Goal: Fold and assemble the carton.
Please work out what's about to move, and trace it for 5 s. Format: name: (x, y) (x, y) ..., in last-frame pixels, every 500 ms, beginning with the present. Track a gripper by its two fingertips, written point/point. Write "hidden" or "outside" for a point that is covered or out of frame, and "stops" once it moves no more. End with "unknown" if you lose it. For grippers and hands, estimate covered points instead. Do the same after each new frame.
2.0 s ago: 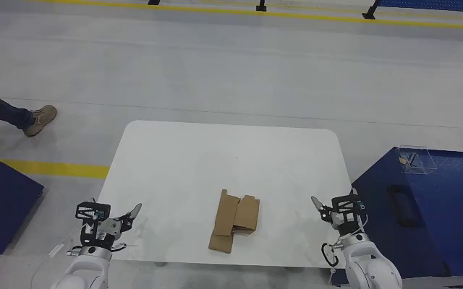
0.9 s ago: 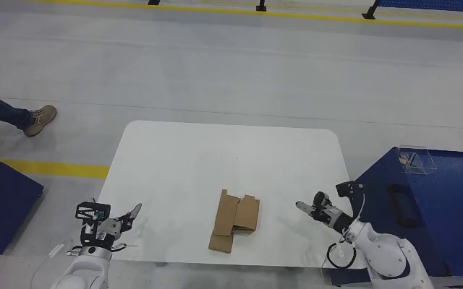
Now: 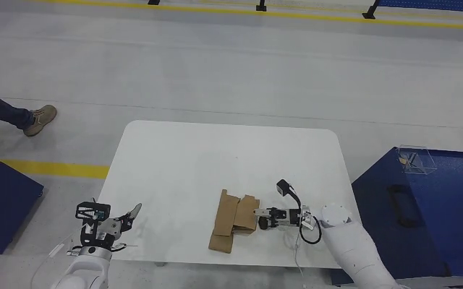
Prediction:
brown cardboard carton: (234, 219) (235, 215) (239, 199) (242, 196) (246, 192) (249, 189) (269, 184) (283, 154) (267, 126) (263, 145) (259, 165)
right gripper: (254, 212)/(260, 223) (245, 210)/(247, 214) (246, 196)/(248, 198) (252, 194)/(254, 196) (258, 192)/(259, 194) (265, 189)/(266, 191) (283, 178)/(283, 180) (291, 153)/(291, 154) (276, 140)/(275, 138) (276, 156)/(277, 156) (277, 173)/(278, 174)

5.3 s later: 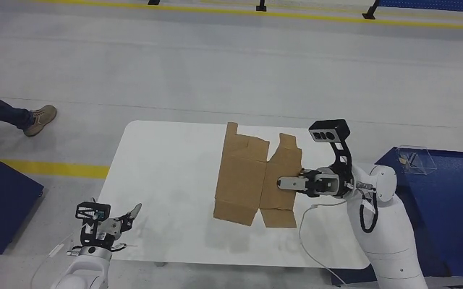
brown cardboard carton: (257, 177) (281, 157) (311, 121) (310, 114) (304, 132) (299, 151) (297, 162) (295, 170) (294, 179) (272, 178) (300, 148)
right gripper: (277, 183)/(279, 185) (297, 169)/(299, 169) (325, 137)/(326, 136) (328, 133)/(330, 136) (321, 154)/(323, 154) (315, 174)/(317, 173) (314, 176)/(315, 175) (314, 172)/(314, 174) (315, 169)/(313, 172) (287, 185)/(285, 186) (312, 160)/(310, 160)

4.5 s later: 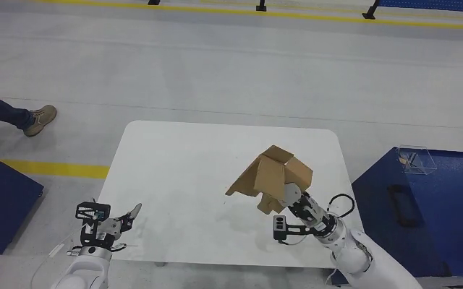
brown cardboard carton: (272, 178) (300, 148) (277, 199) (268, 206) (256, 212) (246, 219) (236, 227) (233, 228) (235, 209) (240, 191) (242, 190)
left gripper: (140, 204)/(94, 199) (140, 204)/(94, 199) (140, 204)/(94, 199) (140, 204)/(94, 199) (176, 185)/(148, 194) (202, 201)/(186, 207) (228, 217)/(224, 220) (225, 219)/(224, 220) (222, 202)/(221, 204) (227, 187)/(226, 190) (230, 186)/(231, 189)
right gripper: (287, 185)/(285, 186) (312, 160)/(310, 160) (296, 196)/(297, 198) (281, 207)/(282, 209) (266, 212)/(268, 214) (257, 217)/(259, 219) (248, 223)/(250, 225) (256, 219)/(259, 229) (264, 210)/(269, 210) (261, 210)/(264, 199) (265, 228)/(258, 208)

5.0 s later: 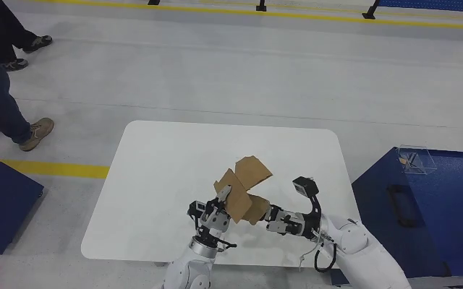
brown cardboard carton: (242, 190) (238, 193) (237, 186) (238, 187) (239, 188) (241, 212) (243, 236) (245, 239) (248, 238) (255, 227) (253, 232)
left gripper: (230, 186)/(231, 189) (225, 189)/(226, 191) (192, 176)/(218, 194) (180, 172)/(212, 193) (183, 172)/(213, 194) (187, 166)/(215, 191) (194, 163)/(218, 190) (211, 176)/(228, 206) (225, 192)/(234, 220) (231, 220)/(223, 226) (231, 226)/(226, 231)
right gripper: (265, 228)/(258, 208) (247, 215)/(250, 212) (254, 207)/(256, 208) (255, 206)/(257, 207) (255, 205)/(256, 206) (254, 224)/(256, 223) (254, 243)/(256, 240) (257, 242)/(259, 240) (260, 240)/(263, 238) (267, 233)/(269, 232) (264, 238)/(266, 237)

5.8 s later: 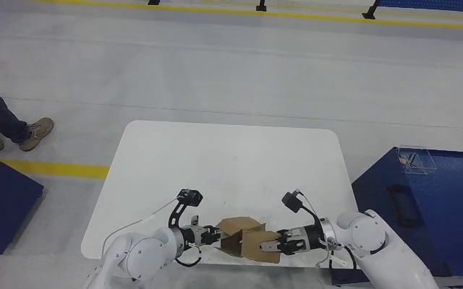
brown cardboard carton: (248, 239) (246, 238) (245, 236) (242, 235) (236, 236) (234, 236) (234, 229) (232, 217) (231, 204) (230, 199) (227, 197)
left gripper: (231, 236)/(231, 238) (233, 235)/(232, 238) (234, 235)/(233, 238) (234, 235)/(234, 238) (234, 234)/(233, 237) (236, 234)/(235, 239) (242, 227)/(238, 236) (248, 215)/(241, 229) (254, 203)/(243, 223) (255, 198)/(244, 220) (252, 197)/(242, 218)
right gripper: (260, 246)/(262, 244) (258, 245)/(260, 243) (256, 243)/(258, 241) (253, 242)/(256, 240) (258, 238)/(259, 225) (264, 227)/(266, 208) (265, 217)/(272, 199) (266, 207)/(277, 191) (266, 197)/(282, 183) (267, 191)/(285, 179) (258, 203)/(276, 187)

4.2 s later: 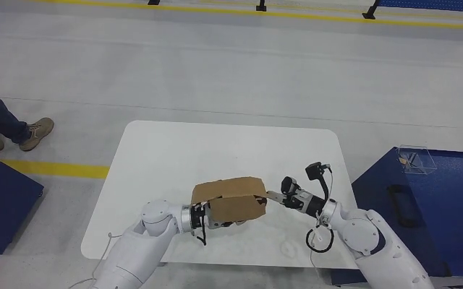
brown cardboard carton: (230, 199) (229, 199) (226, 196) (226, 197) (227, 198) (230, 201) (233, 209) (234, 214) stops
left gripper: (256, 198)/(245, 220) (255, 199)/(243, 220) (250, 196)/(241, 216) (250, 196)/(241, 216) (251, 198)/(241, 218) (252, 203)/(243, 223) (253, 213)/(244, 231) (255, 220)/(246, 236) (257, 219)/(248, 236) (259, 219)/(249, 236) (261, 221)/(251, 238)
right gripper: (266, 193)/(284, 180) (267, 190)/(285, 178) (252, 212)/(271, 193) (255, 211)/(272, 191) (252, 213)/(270, 192) (257, 205)/(277, 188) (259, 197)/(280, 182) (262, 194)/(282, 180) (267, 198)/(284, 180) (260, 207)/(278, 187) (259, 207)/(276, 188)

